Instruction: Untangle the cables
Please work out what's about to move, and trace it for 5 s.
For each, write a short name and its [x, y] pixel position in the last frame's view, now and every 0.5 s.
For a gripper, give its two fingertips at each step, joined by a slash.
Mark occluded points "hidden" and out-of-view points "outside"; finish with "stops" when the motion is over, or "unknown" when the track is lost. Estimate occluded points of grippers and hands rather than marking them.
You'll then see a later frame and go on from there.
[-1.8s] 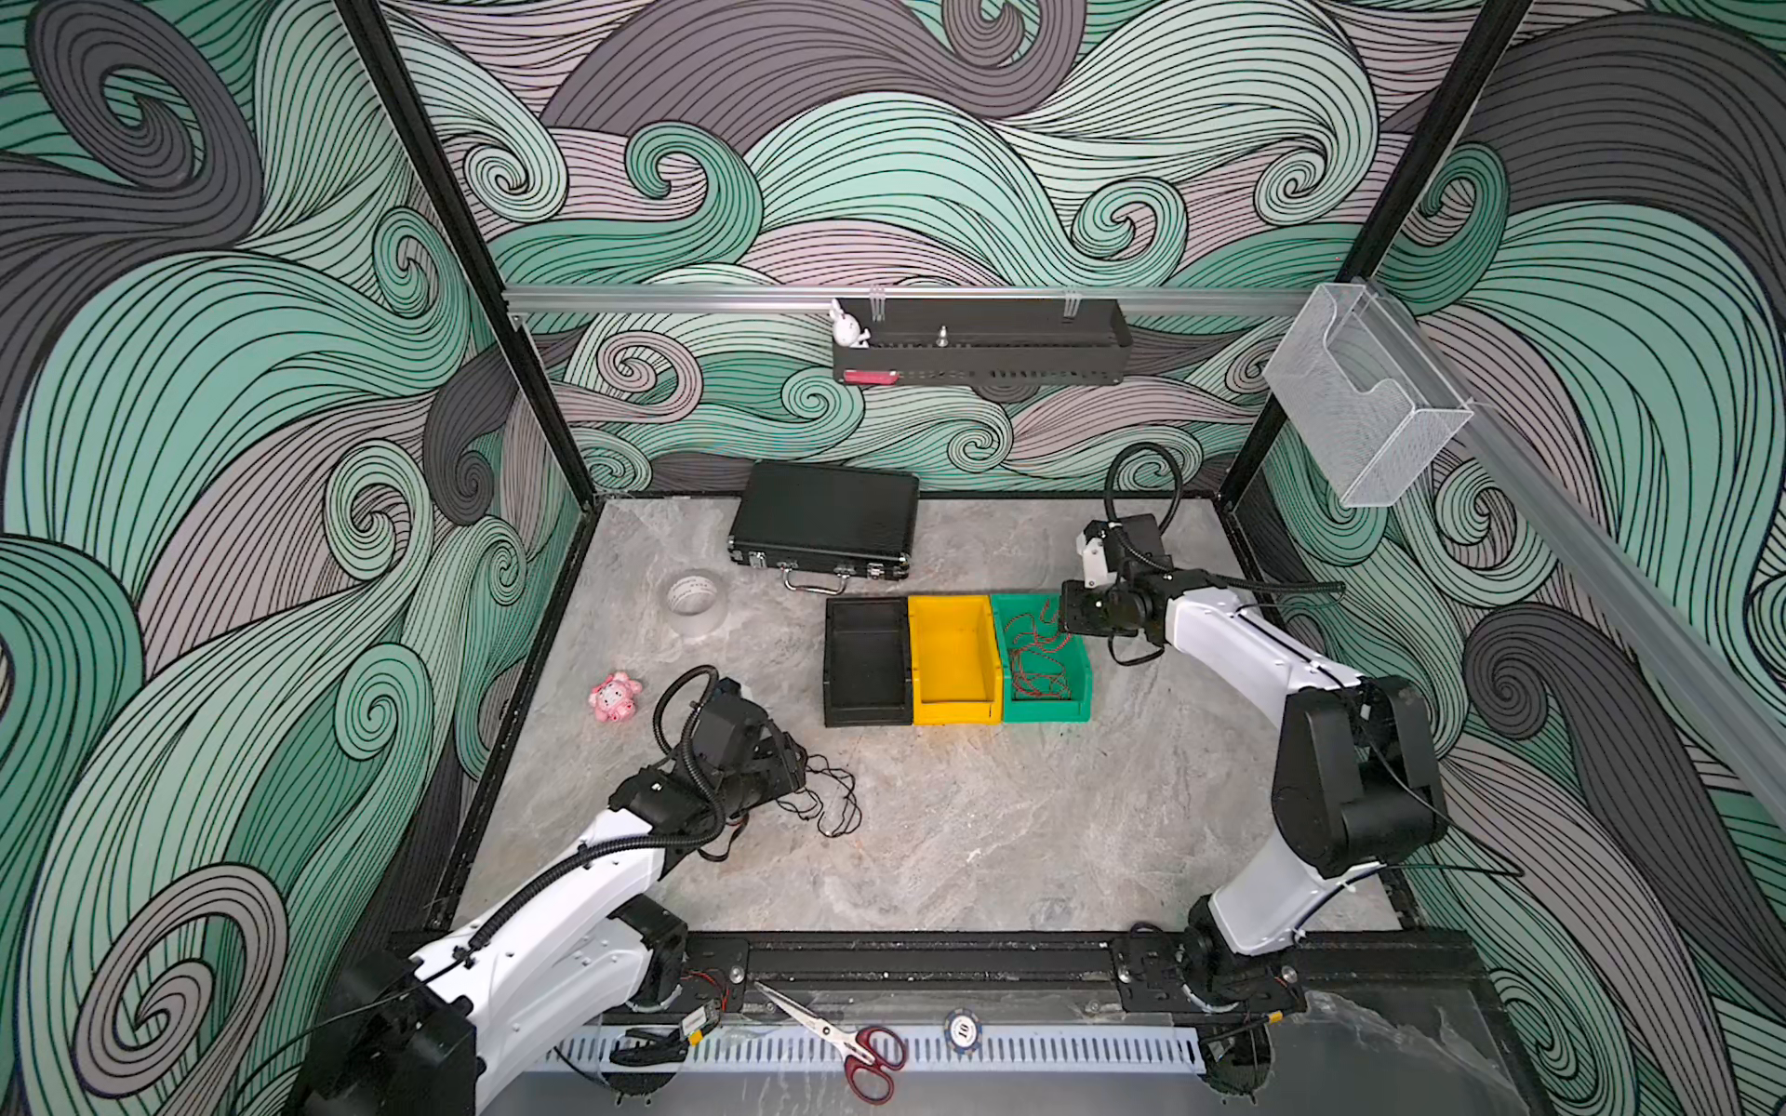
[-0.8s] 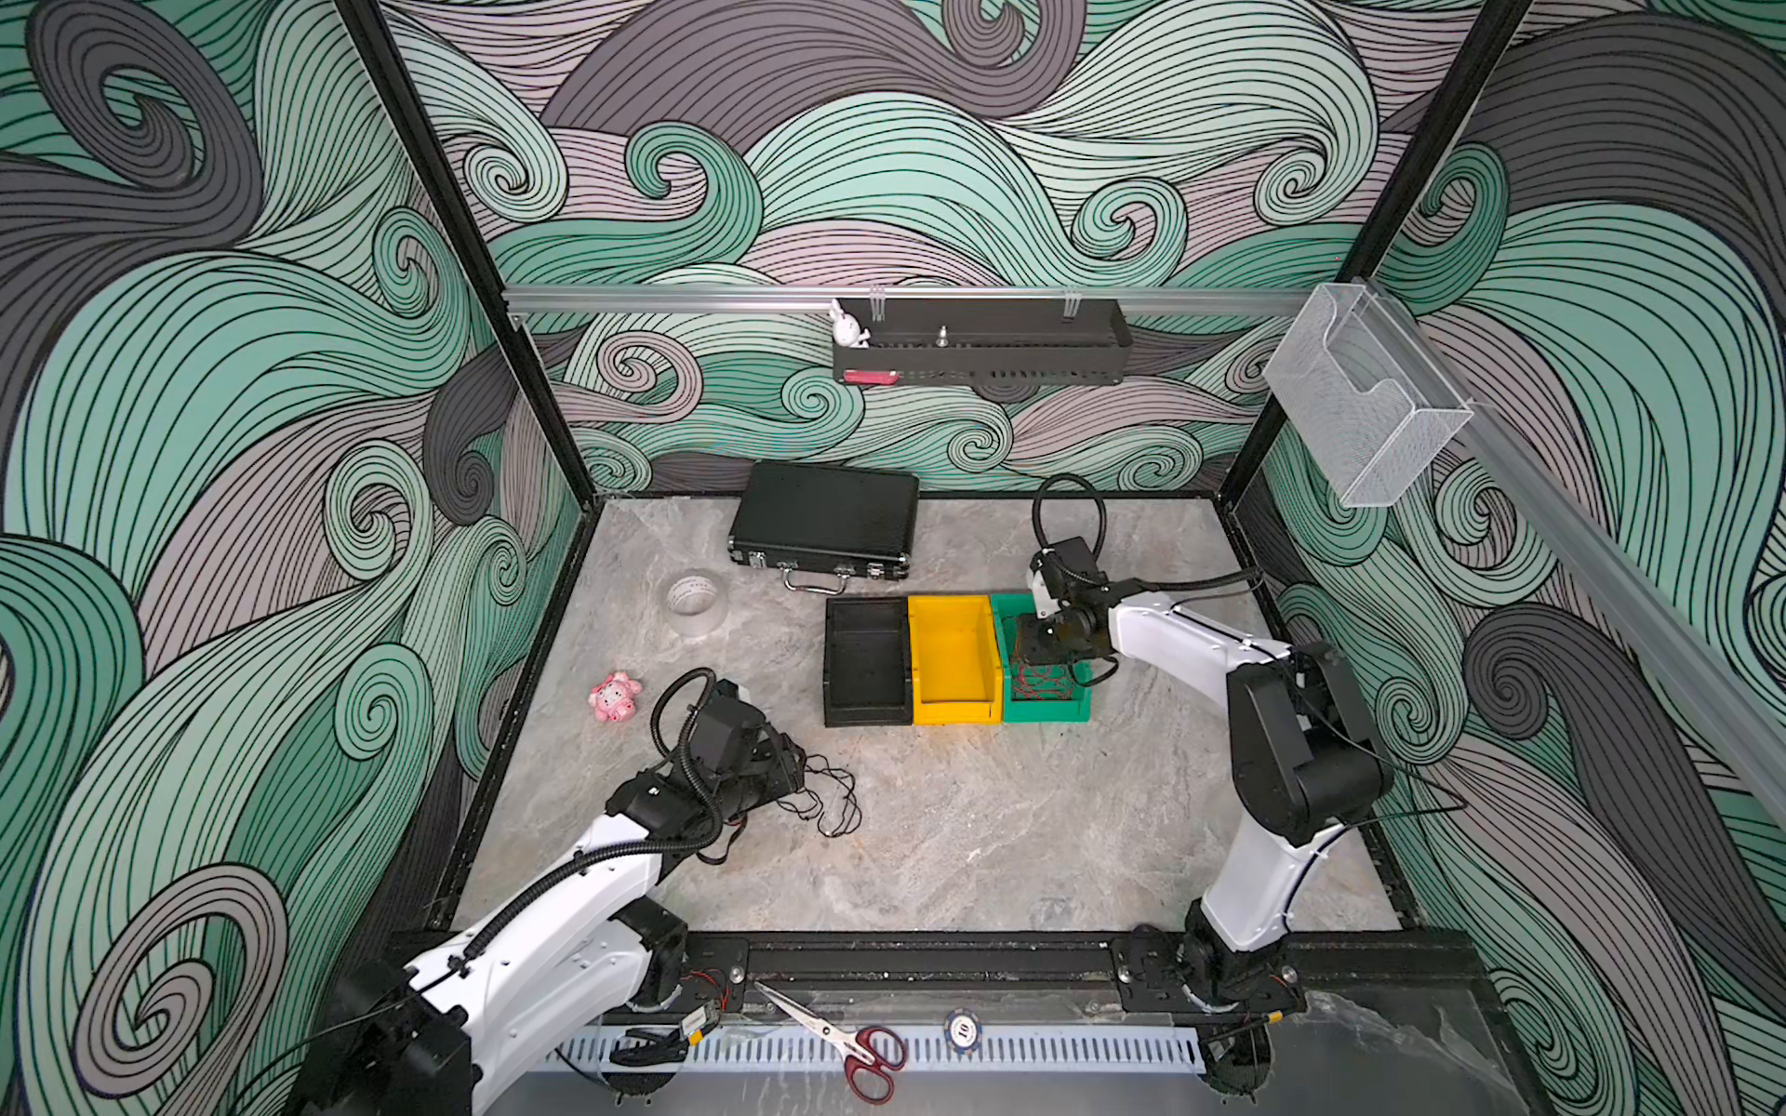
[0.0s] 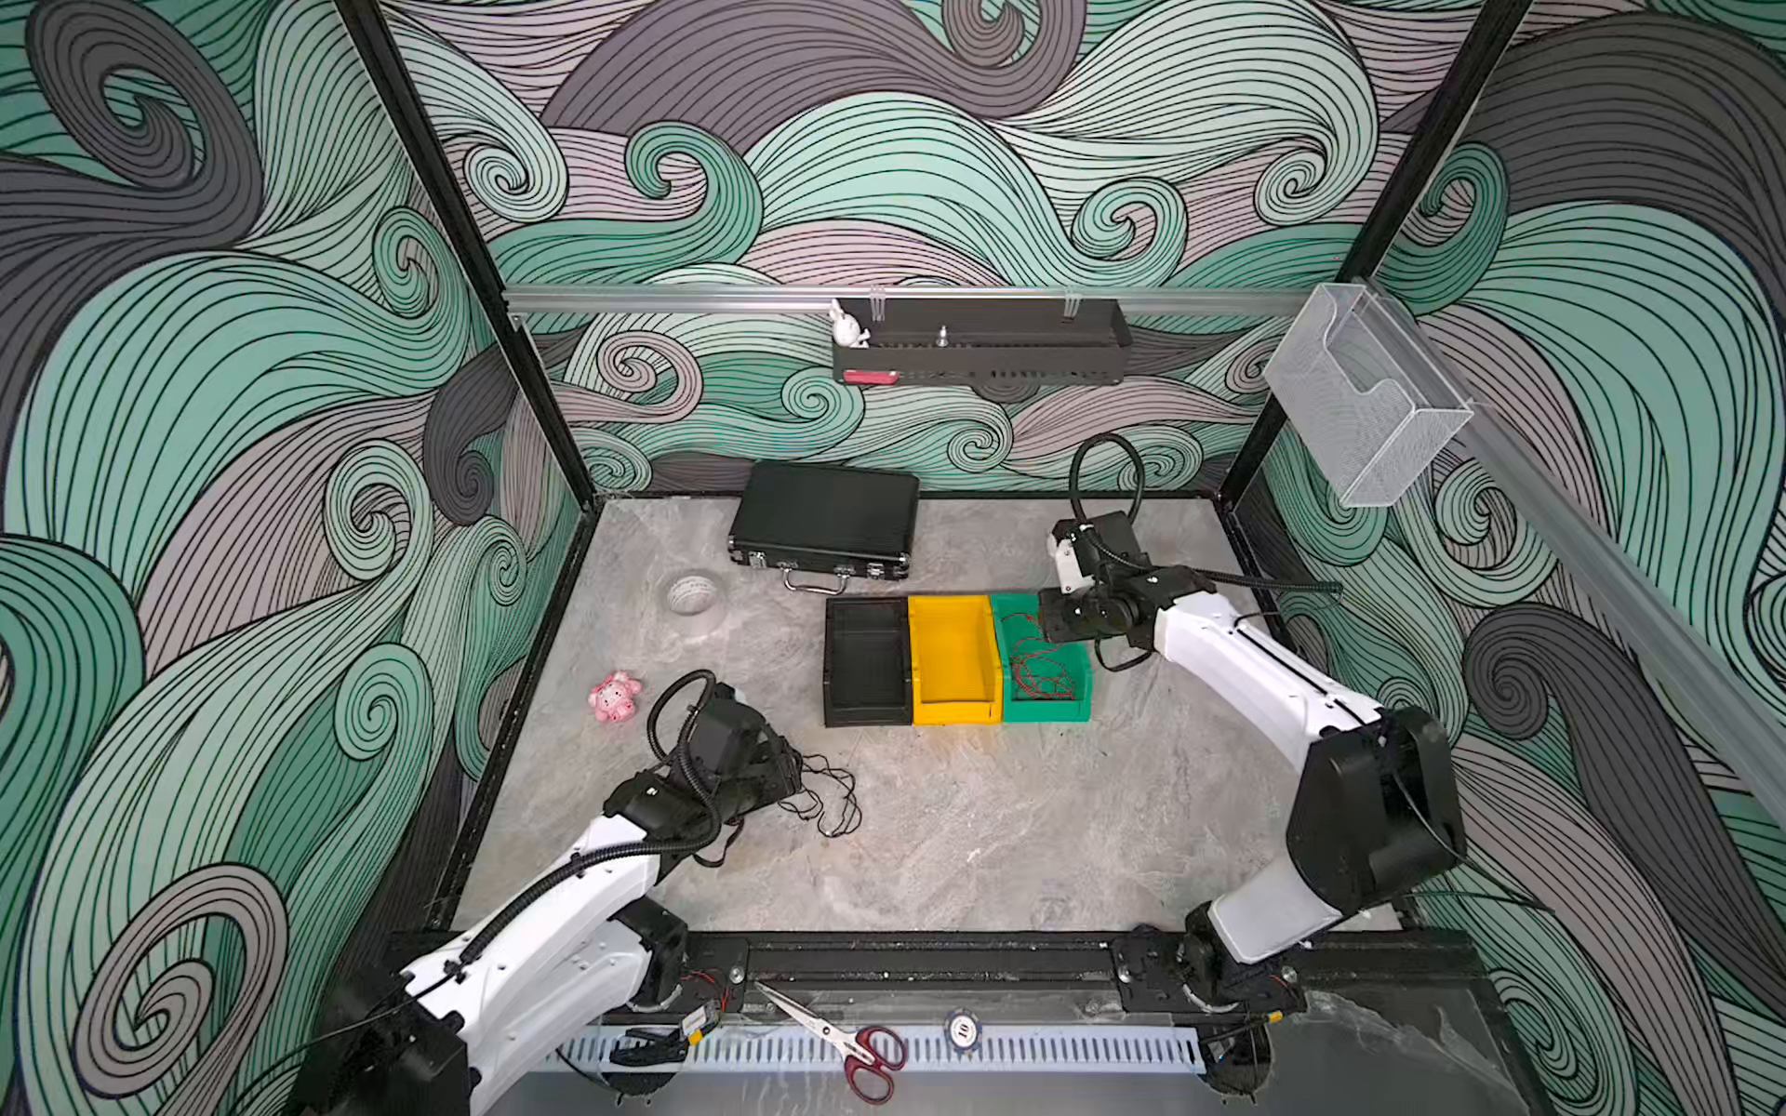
red cable: hidden [737, 806] [737, 808] [742, 811] [767, 817] [789, 814] stops
black cable: [812, 795] [807, 793] [807, 792] [808, 793] [814, 795] [822, 795] [826, 795] [826, 794] [826, 792] [836, 778] [847, 767]
black cable: [829, 798] [829, 798] [829, 798] [829, 798] [830, 798] [836, 798] [840, 801] [840, 799] [841, 798] [868, 782] [896, 769]
robot's left gripper: [760, 774]/[798, 758] [748, 761]/[792, 742] [722, 777]/[770, 756] [734, 796]/[768, 779] [775, 795]/[785, 790] [795, 794]/[799, 792] stops
robot's right gripper: [1041, 617]/[1061, 616] [1053, 602]/[1074, 600] [971, 683]/[988, 677] [911, 729]/[927, 723] [885, 752]/[901, 745] [833, 776]/[854, 765] [813, 798]/[835, 785] [815, 797]/[836, 782] [827, 804]/[834, 799] [889, 770]/[890, 769] [956, 755]/[957, 755]

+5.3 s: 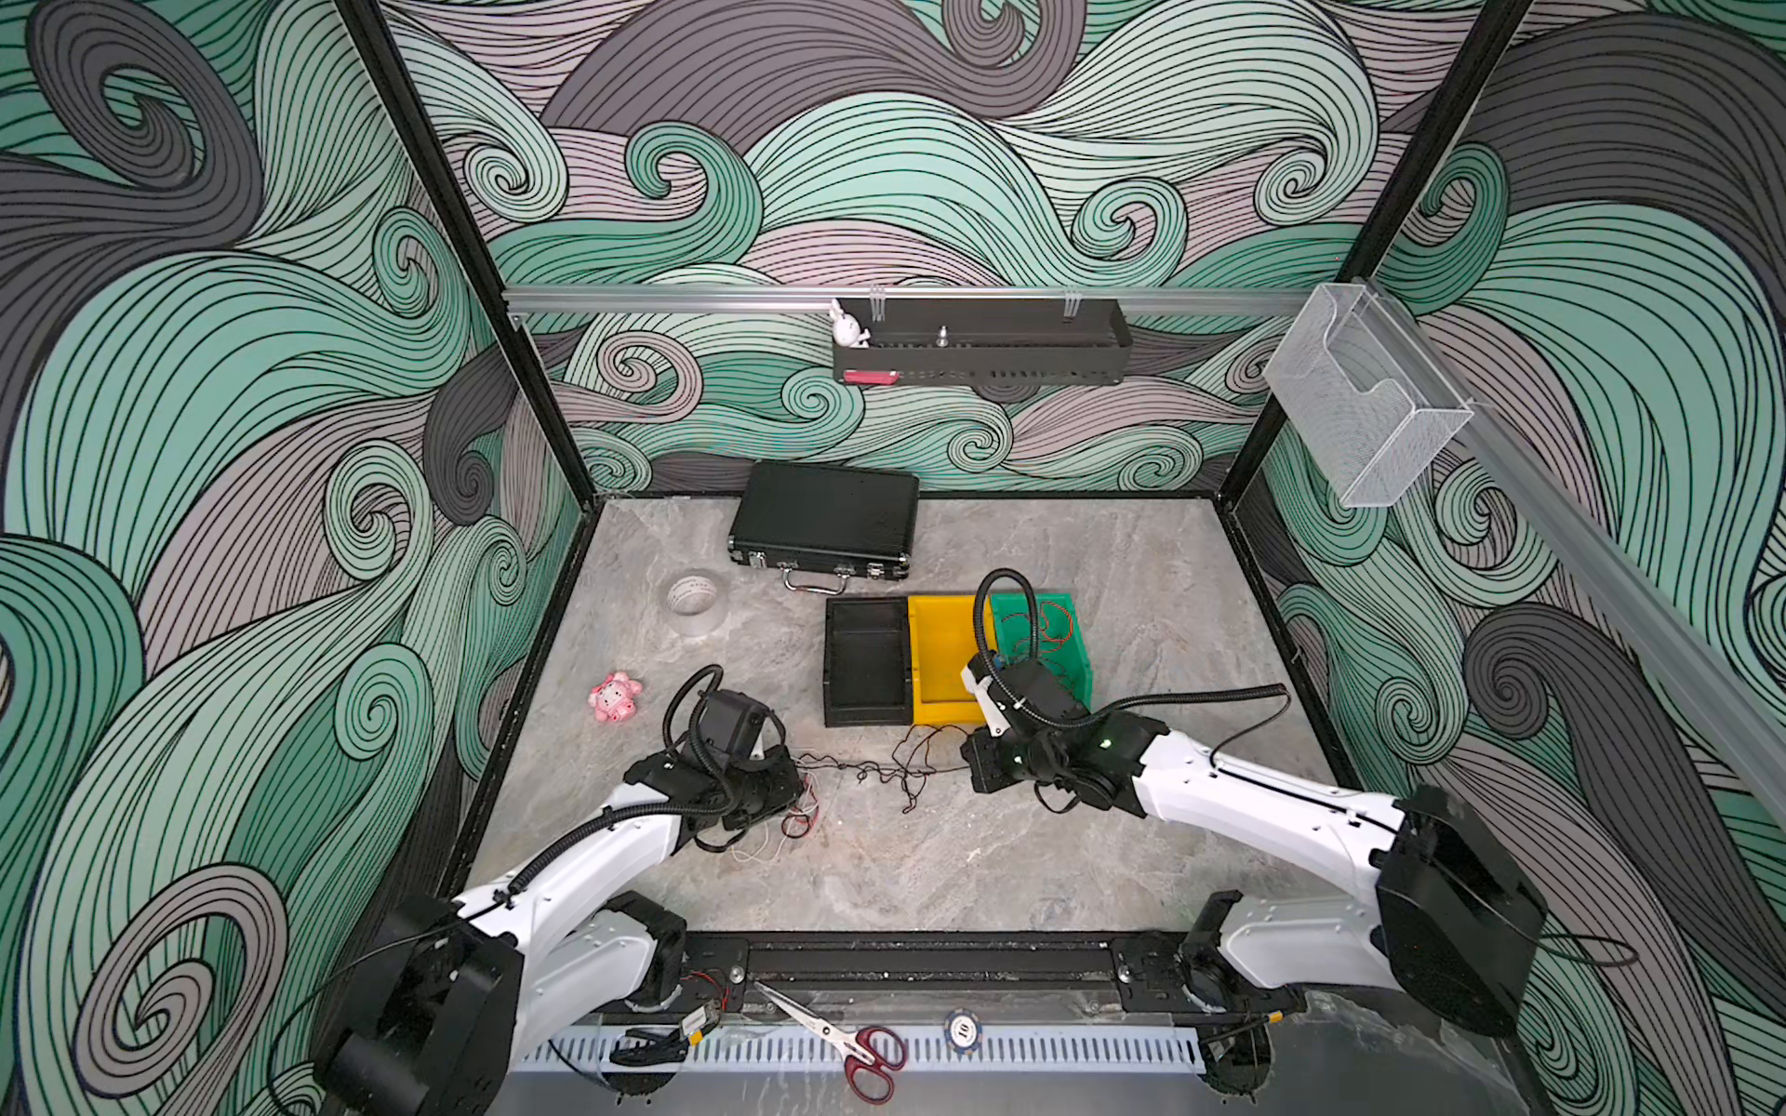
robot's left gripper: [794, 789]/[801, 786] [783, 780]/[785, 779] [782, 786]/[805, 774] [788, 770]/[819, 755] [817, 781]/[845, 766] [833, 783]/[861, 765] [842, 785]/[864, 769] [851, 777]/[852, 776] [827, 765]/[828, 765] [820, 747]/[821, 747] [808, 754]/[809, 753]
robot's right gripper: [965, 751]/[966, 750] [1005, 725]/[1006, 725] [991, 731]/[991, 731] [938, 764]/[939, 764] [930, 772]/[931, 772] [926, 792]/[928, 791] [925, 795]/[926, 794] [928, 793]/[930, 792] [990, 764]/[991, 764] [1019, 753]/[1033, 750] [973, 763]/[998, 758]

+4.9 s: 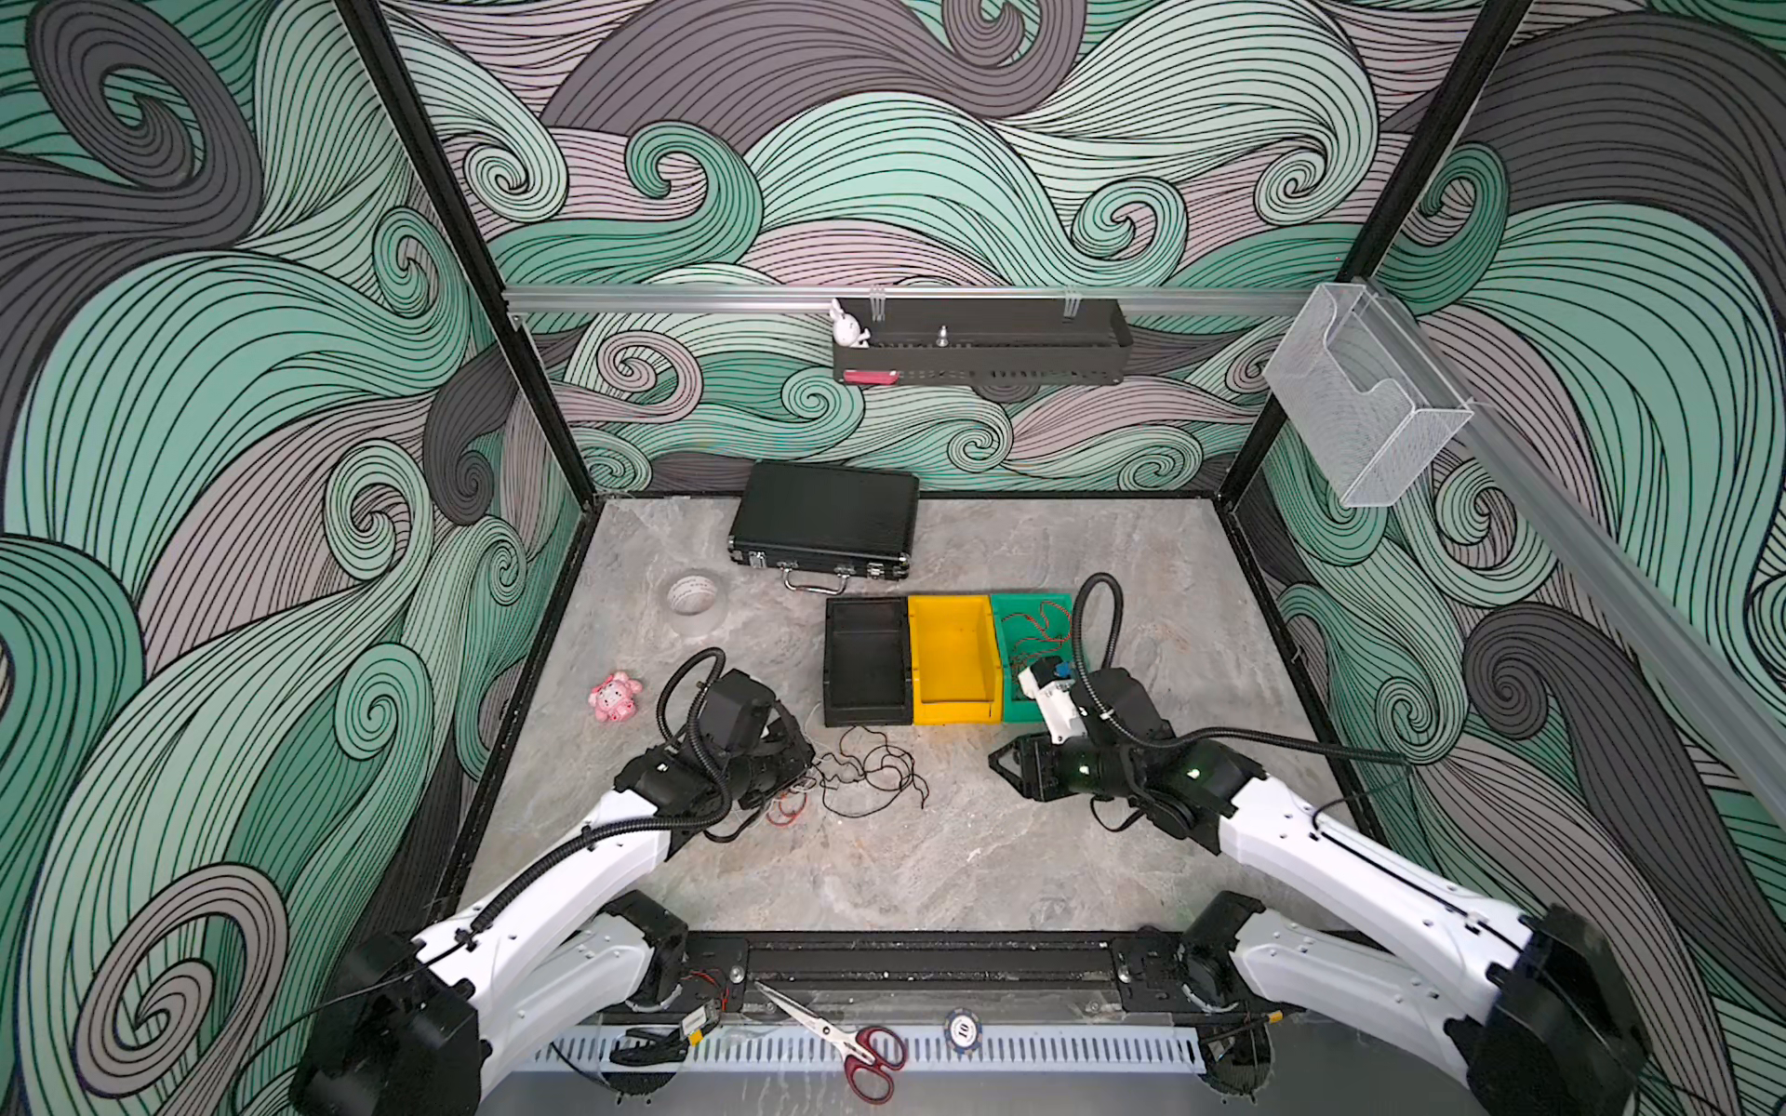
red cable: [787, 798] [790, 795] [790, 795] [792, 793] [796, 789] [813, 782] stops
black cable: [851, 770] [848, 770] [846, 769] [850, 766] [858, 758] [867, 747] [865, 748] [858, 752] [852, 741] [847, 717] [840, 706]
black cable: [879, 770] [873, 770] [873, 768] [899, 760] [935, 748] [978, 727] [991, 737] [967, 757] [949, 764] stops
robot's left gripper: [810, 752]/[811, 752] [800, 748]/[801, 747] [797, 748]/[798, 748] [777, 746]/[778, 746] [761, 749]/[762, 748] [739, 753]/[740, 752] [719, 754]/[721, 753] [750, 738]/[751, 737] [785, 684]/[786, 683] [787, 630]/[788, 629] [781, 603]/[782, 602]
robot's right gripper: [990, 762]/[1012, 757] [906, 784]/[929, 775] [900, 790]/[910, 787] [933, 765]/[934, 765] [996, 737]/[997, 737] [1093, 682]/[1094, 682] [1101, 689]/[1102, 689] [1030, 740]/[1050, 740] [957, 746]/[980, 740] [903, 734]/[925, 725] [858, 732]/[879, 719]

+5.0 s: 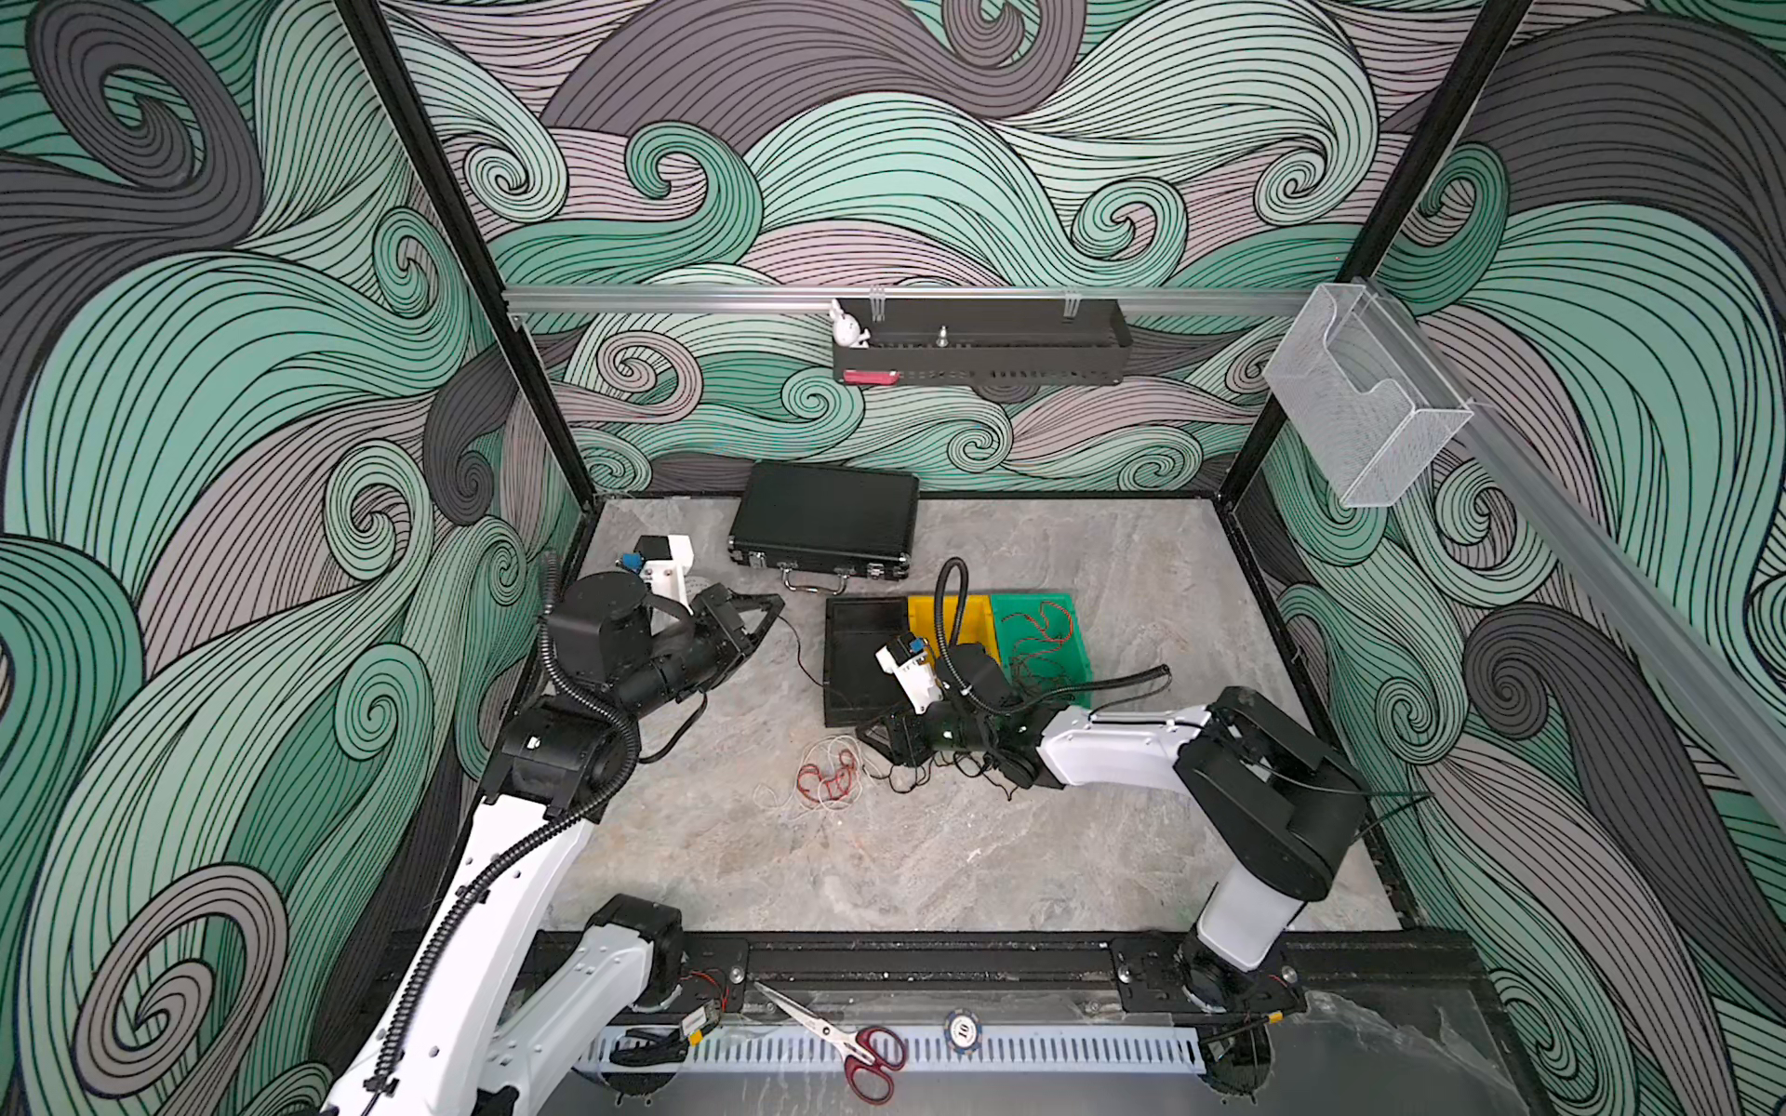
black cable: [840, 706] [840, 703] [851, 706] [876, 720] [887, 737] [890, 742] [894, 734] [896, 735] [898, 741] [896, 734] [896, 720]
black cable: [946, 767] [941, 762] [899, 737] [910, 753] [924, 745] [929, 751] [931, 736] [925, 738] [930, 755] stops
robot's left gripper: [781, 603]/[782, 602] [775, 602]/[775, 601] [793, 637]/[794, 636] [857, 663]/[858, 663] [879, 683]/[882, 682] [893, 689]/[898, 689] [884, 698]/[895, 697] [892, 707]/[908, 708] [903, 701]/[908, 702] [894, 697]/[895, 697] [890, 676]/[891, 676]
robot's right gripper: [858, 732]/[879, 719] [862, 713]/[863, 712] [877, 669]/[878, 669] [883, 672]/[883, 671] [887, 669]/[887, 669] [883, 669]/[883, 669] [900, 651]/[901, 651] [891, 661]/[891, 661] [885, 668]/[886, 668] [891, 678]/[900, 673] [932, 717]/[951, 707]

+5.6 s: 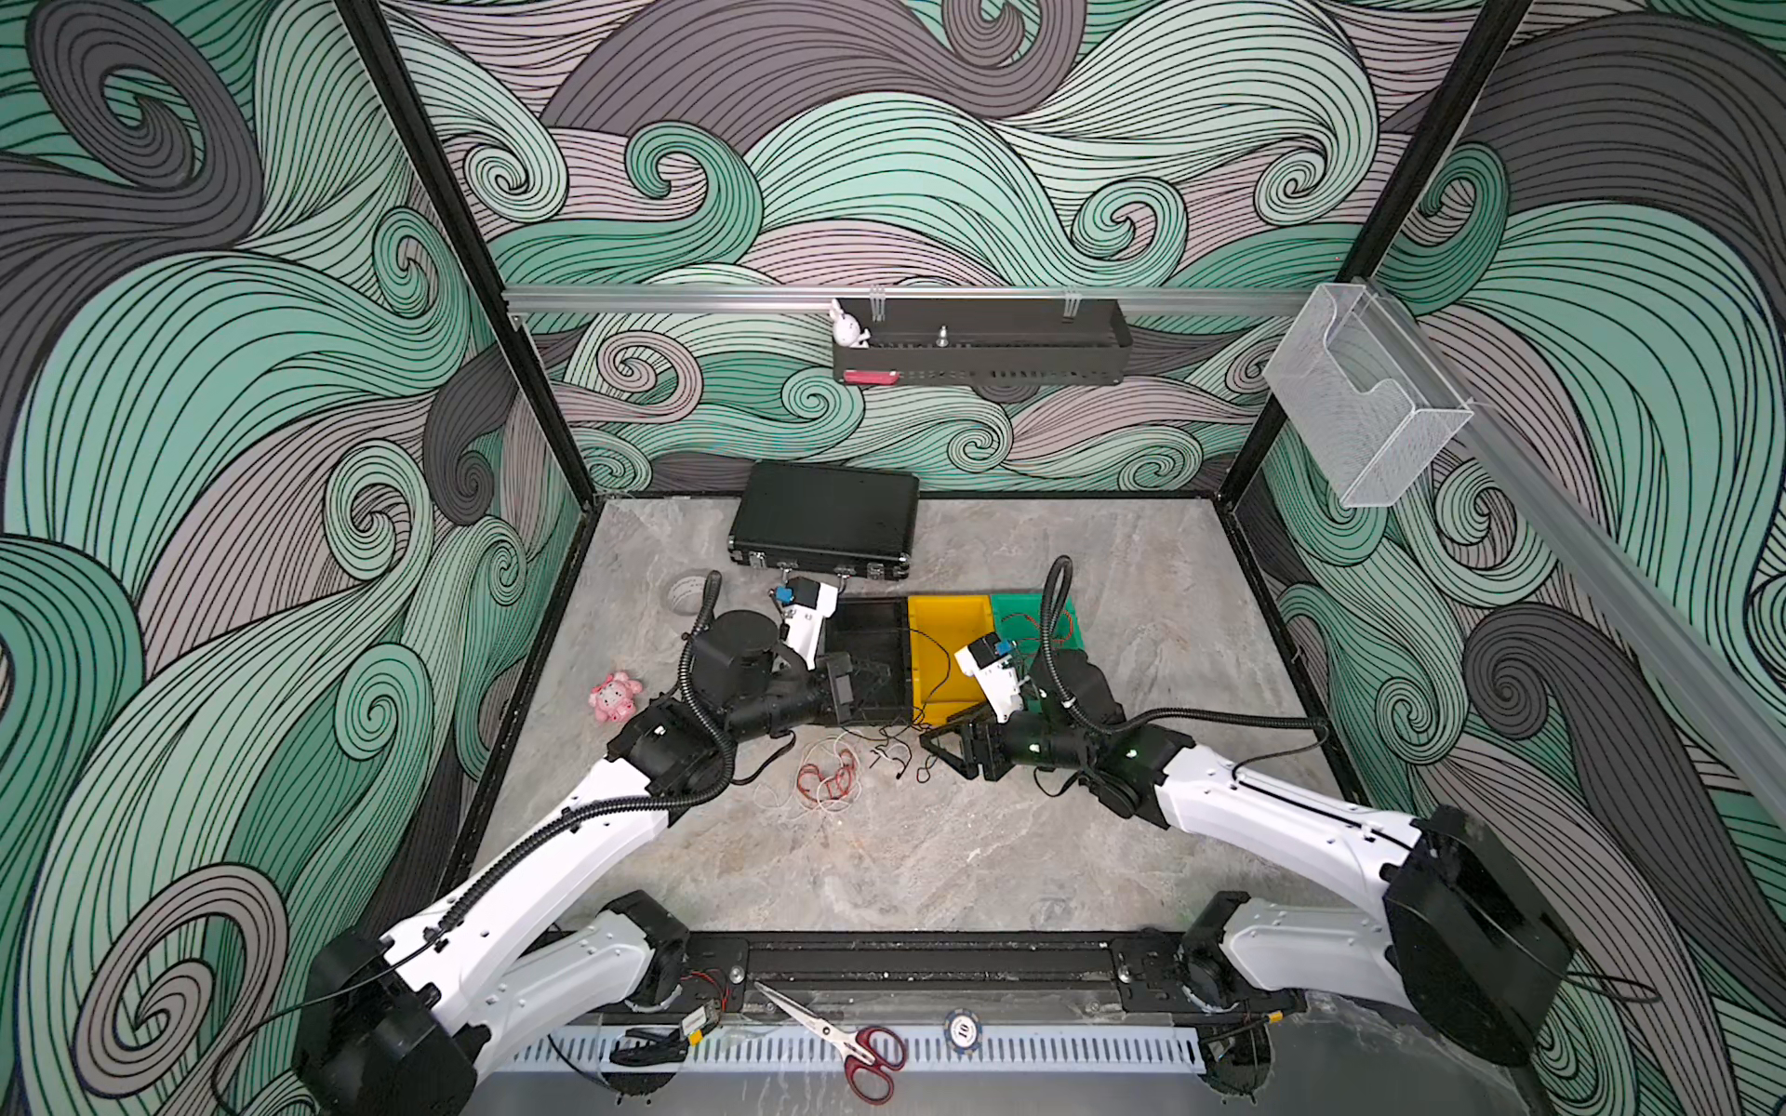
black cable: [896, 703] [893, 694] [890, 684] [854, 656] [860, 653] [879, 633] [867, 643] [868, 656] stops
black cable: [907, 748] [912, 741] [941, 731] [952, 751] [954, 767] stops
robot's left gripper: [887, 672]/[888, 672] [883, 664]/[884, 664] [859, 650]/[860, 649] [829, 649]/[830, 648] [850, 650]/[851, 650] [876, 625]/[877, 625] [845, 634]/[846, 634] [845, 641]/[846, 640] [857, 646]/[858, 645] [850, 637]/[871, 634] [839, 615]/[875, 610]
robot's right gripper: [922, 739]/[946, 724] [927, 724]/[933, 720] [969, 731]/[971, 730] [997, 736]/[998, 736] [1000, 761]/[1002, 760] stops

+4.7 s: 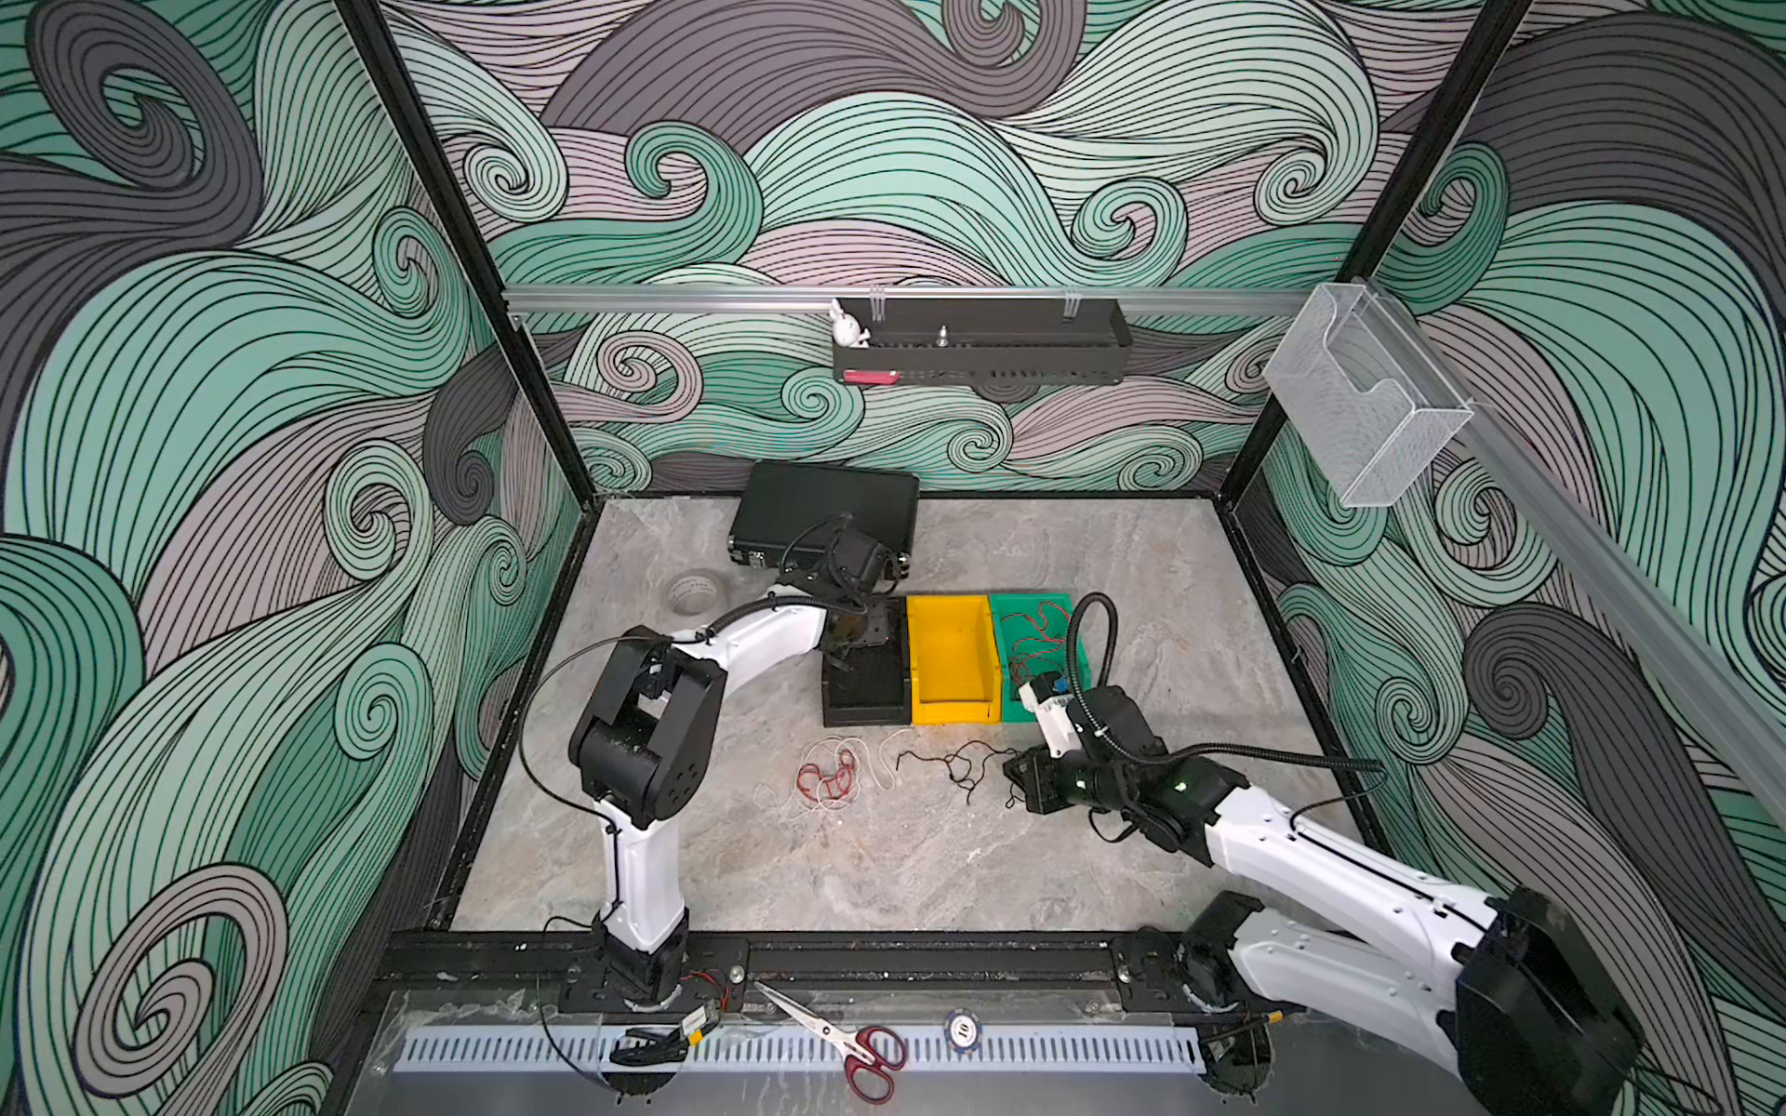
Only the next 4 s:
black cable: [954, 767] [962, 766] [971, 764] [969, 757] [966, 751] [957, 758] [930, 721] [884, 662] [871, 659]
robot's left gripper: [845, 630]/[875, 626] [836, 604]/[874, 599] [854, 665]/[889, 666] [912, 686]/[939, 701] [949, 713]/[971, 737] [977, 738]/[979, 740] [950, 713]/[951, 713] [887, 606]/[888, 607] [882, 618]/[883, 618]
robot's right gripper: [1005, 769]/[1007, 768] [1006, 769]/[1008, 769] [1001, 745]/[1003, 745] [991, 739]/[993, 738] [976, 721]/[978, 721] [969, 714]/[970, 713] [983, 700]/[1001, 693] [998, 706]/[1017, 699] [1006, 716]/[1026, 710]

